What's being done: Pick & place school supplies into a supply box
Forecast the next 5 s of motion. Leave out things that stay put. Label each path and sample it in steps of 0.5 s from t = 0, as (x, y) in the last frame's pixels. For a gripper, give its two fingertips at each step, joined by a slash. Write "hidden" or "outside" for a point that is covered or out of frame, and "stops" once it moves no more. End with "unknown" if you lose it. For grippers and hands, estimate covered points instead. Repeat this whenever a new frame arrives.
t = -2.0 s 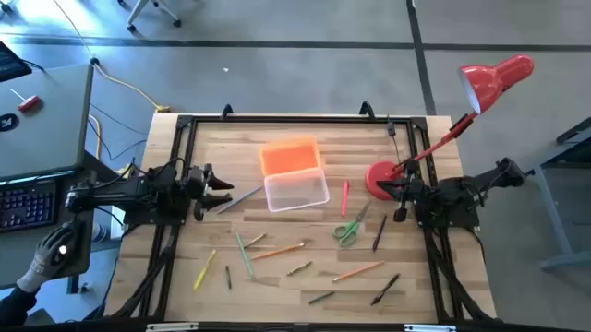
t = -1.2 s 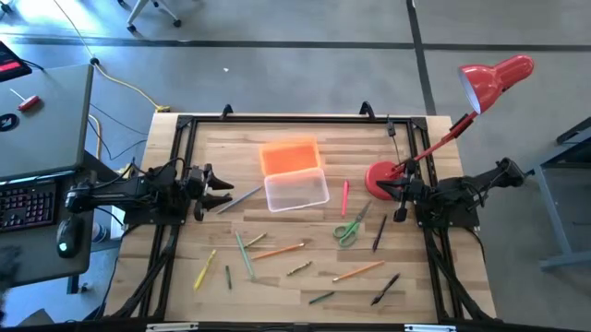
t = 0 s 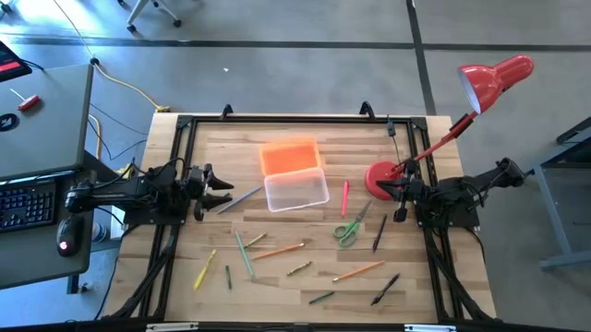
robot's left gripper: (234, 187)/(232, 200) (234, 187)/(232, 200) (234, 187)/(232, 200) (234, 187)/(232, 200) (234, 186)/(230, 199) (237, 198)/(233, 210) (238, 193)/(237, 202) (234, 169)/(238, 179) (233, 164)/(237, 175) (230, 159)/(235, 168) (229, 156)/(233, 166)
robot's right gripper: (376, 183)/(376, 183) (376, 184)/(376, 184) (376, 184)/(376, 184) (376, 184)/(376, 184) (376, 184)/(376, 184) (376, 184)/(376, 184) (377, 181)/(377, 181) (383, 171)/(383, 171) (377, 176)/(378, 173) (362, 193)/(363, 187) (348, 192)/(348, 187)

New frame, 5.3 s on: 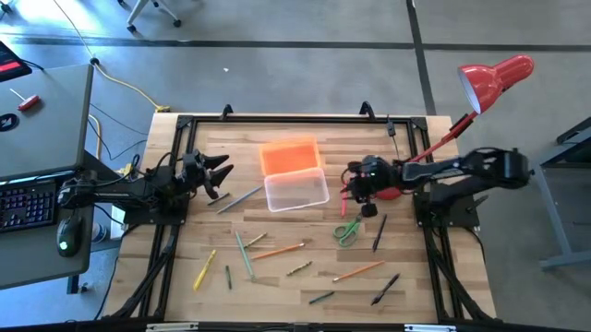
pink marker: (344, 198) (344, 198) (344, 199) (345, 200) (345, 201) (344, 202) (333, 194) (309, 184) (296, 187) hidden hidden
robot's left gripper: (229, 157)/(234, 167) (231, 160)/(235, 170) (231, 160)/(235, 170) (232, 162)/(236, 172) (232, 162)/(236, 172) (232, 162)/(236, 172) (232, 162)/(236, 172) (229, 157)/(234, 166) (231, 160)/(235, 170) (235, 171)/(239, 180) (241, 165)/(247, 175)
robot's right gripper: (342, 199)/(340, 195) (344, 201)/(341, 197) (343, 205)/(341, 201) (343, 205)/(343, 203) (346, 206)/(346, 203) (340, 204)/(340, 203) (342, 198)/(342, 197) (306, 187)/(306, 186) (287, 190)/(287, 188) (292, 178)/(292, 174) (289, 182)/(289, 177)

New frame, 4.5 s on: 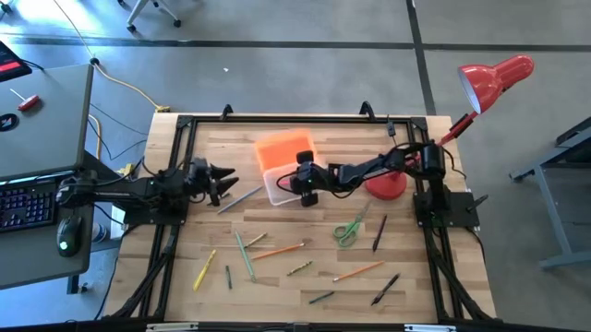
robot's left gripper: (235, 171)/(239, 180) (241, 165)/(247, 175) (252, 179)/(258, 189) (251, 184)/(257, 194) (250, 184)/(256, 194) (253, 179)/(260, 188) (254, 180)/(262, 189) (250, 186)/(252, 188) (249, 182)/(255, 187) (249, 185)/(251, 186) (253, 180)/(253, 180)
robot's right gripper: (292, 178)/(292, 174) (289, 182)/(289, 177) (292, 183)/(291, 178) (292, 183)/(291, 179) (290, 190)/(290, 185) (291, 190)/(290, 185) (290, 189)/(289, 184) (291, 186)/(290, 181) (292, 199)/(291, 195) (292, 205)/(291, 200) (293, 207)/(292, 203)

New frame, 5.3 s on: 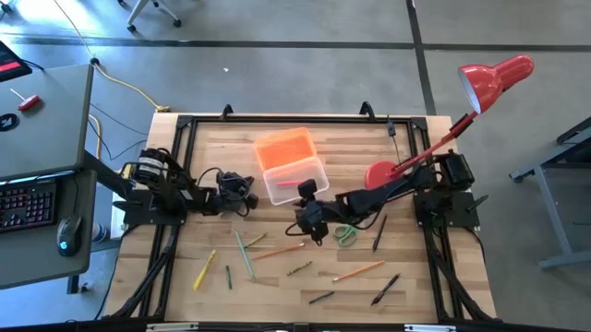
grey-blue pen: (239, 199) (241, 196) (263, 185) (286, 174) stops
black pen: (380, 233) (380, 233) (380, 233) (380, 233) (380, 233) (380, 233) (380, 233) (378, 233) (377, 233) (375, 234) (365, 235)
robot's left gripper: (250, 180)/(251, 181) (261, 176)/(261, 176) (297, 173)/(298, 175) (314, 168)/(315, 169) (311, 163)/(313, 165) (311, 159)/(315, 165) (328, 154)/(331, 160) (346, 158)/(347, 164) (351, 154)/(349, 158) (325, 141)/(325, 144) (323, 158)/(322, 161)
robot's right gripper: (295, 210)/(294, 205) (296, 209)/(295, 205) (319, 197)/(319, 192) (336, 198)/(336, 192) (338, 207)/(338, 202) (362, 235)/(359, 230) (378, 246)/(374, 243) (372, 245)/(368, 242) (371, 245)/(367, 242) (365, 245)/(363, 242) (355, 244)/(355, 244)

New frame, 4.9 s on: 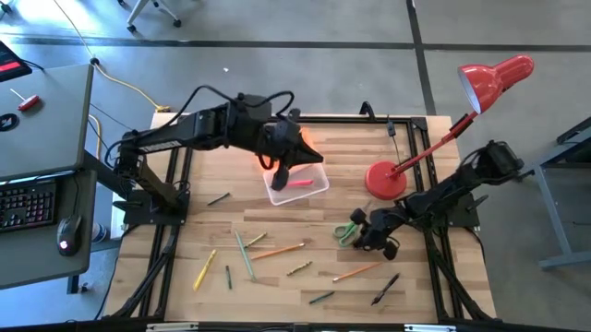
black pen: (367, 234) (358, 237) (340, 228) hidden hidden hidden hidden hidden hidden hidden hidden
robot's left gripper: (322, 157)/(322, 160) (323, 160)/(323, 163) (319, 158)/(318, 161) (311, 150)/(311, 153) (278, 166)/(279, 168) (249, 236)/(250, 237) (213, 271)/(215, 272) (208, 263)/(210, 263) (209, 257)/(211, 258) (209, 255)/(211, 256) (209, 249)/(218, 254)
robot's right gripper: (355, 246)/(355, 245) (344, 247)/(344, 247) (322, 232)/(322, 232) (294, 185)/(294, 185) (284, 182)/(283, 180) (285, 183)/(283, 178) stops

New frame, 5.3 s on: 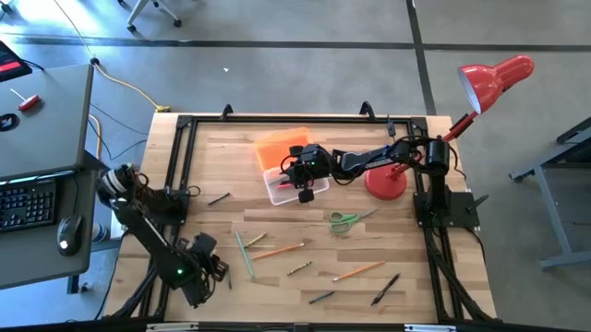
yellow pen: hidden hidden hidden (224, 222) (224, 220) (224, 219) hidden hidden (285, 182) (292, 184) (294, 183)
robot's left gripper: (208, 252)/(216, 257) (216, 240)/(216, 240) (229, 208)/(232, 209) (229, 205)/(237, 208) (231, 202)/(238, 205) (234, 201)/(239, 203) (240, 200)/(246, 202) (288, 175)/(293, 179) (301, 164)/(306, 171) (305, 151)/(309, 157) (271, 202)/(272, 204)
robot's right gripper: (282, 181)/(281, 176) (281, 181)/(280, 176) (282, 182)/(281, 176) (282, 182)/(281, 176) (282, 182)/(281, 176) (283, 184)/(282, 178) (287, 196)/(286, 190) (322, 196)/(322, 190) (329, 199)/(329, 193) (323, 207)/(323, 201) (322, 217)/(321, 211)

